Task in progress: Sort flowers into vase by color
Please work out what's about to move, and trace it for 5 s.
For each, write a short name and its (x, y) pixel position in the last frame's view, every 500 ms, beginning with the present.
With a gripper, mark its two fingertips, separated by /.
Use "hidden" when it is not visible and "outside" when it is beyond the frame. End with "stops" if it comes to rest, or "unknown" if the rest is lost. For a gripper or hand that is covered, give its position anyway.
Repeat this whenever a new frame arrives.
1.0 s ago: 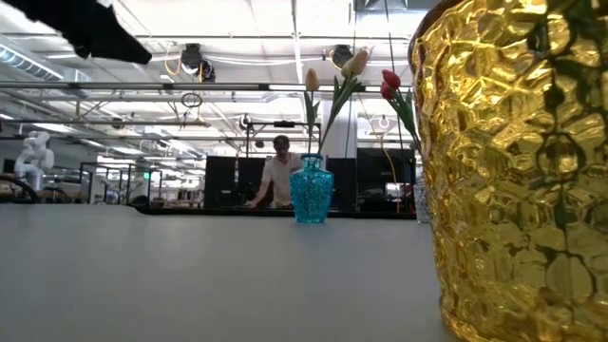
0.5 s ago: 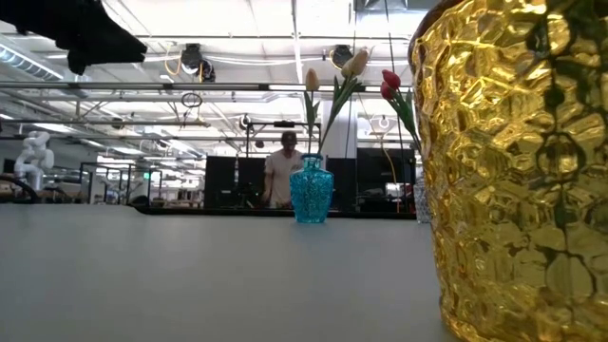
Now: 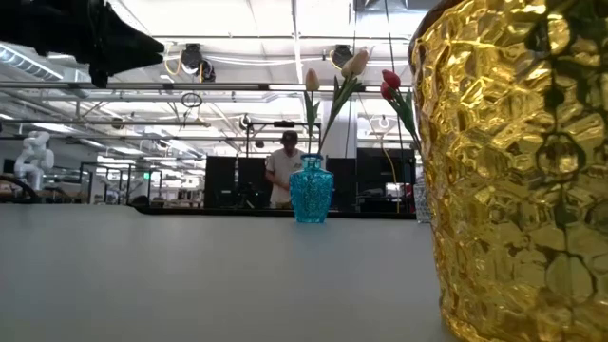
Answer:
robot's left gripper: (165, 60)/(165, 50) (169, 87)/(168, 78) (167, 103)/(167, 96) (159, 91)/(149, 81) stops
robot's right gripper: (512, 12)/(499, 32) (510, 49)/(497, 64) (503, 75)/(495, 87) stops

